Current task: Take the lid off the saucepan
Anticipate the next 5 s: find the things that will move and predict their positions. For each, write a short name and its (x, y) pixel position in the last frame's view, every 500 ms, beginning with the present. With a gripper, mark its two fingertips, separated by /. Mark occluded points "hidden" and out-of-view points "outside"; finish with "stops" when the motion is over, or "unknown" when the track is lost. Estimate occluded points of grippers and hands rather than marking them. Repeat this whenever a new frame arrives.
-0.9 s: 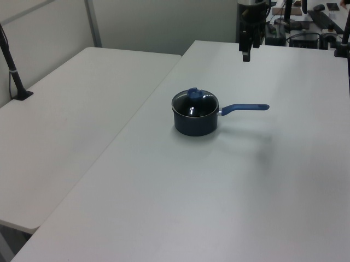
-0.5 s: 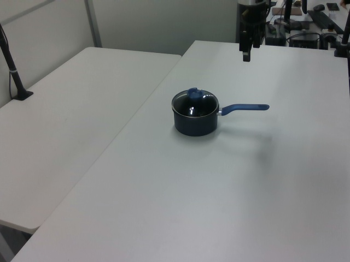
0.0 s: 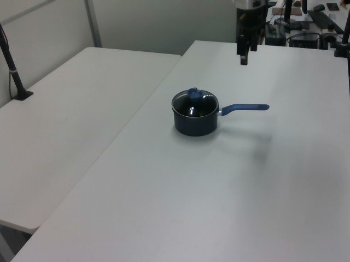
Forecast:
glass lid with blue knob: (195, 103) (195, 103) (195, 103) (195, 103) (195, 103) (195, 103) (195, 103) (196, 101) (206, 86) (236, 73) (256, 92)
gripper: (254, 52)/(245, 64) (229, 66)/(220, 78) (205, 82)/(195, 93) (200, 87)/(190, 98) (198, 89)/(189, 99) (199, 88)/(189, 99) (201, 91)/(190, 102) (199, 93)/(191, 101) (208, 78)/(200, 86) (236, 62)/(230, 70) (257, 83)/(255, 91)

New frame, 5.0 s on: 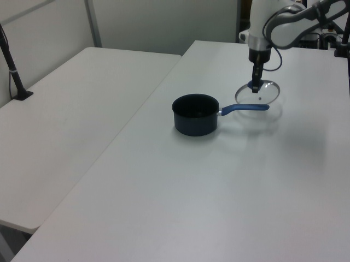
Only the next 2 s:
glass lid with blue knob: (258, 93) (256, 106) (255, 112) stops
gripper: (257, 84)/(255, 92) (257, 99)/(256, 107) (259, 99)/(258, 110) (254, 62)/(249, 75) (259, 55)/(250, 68)

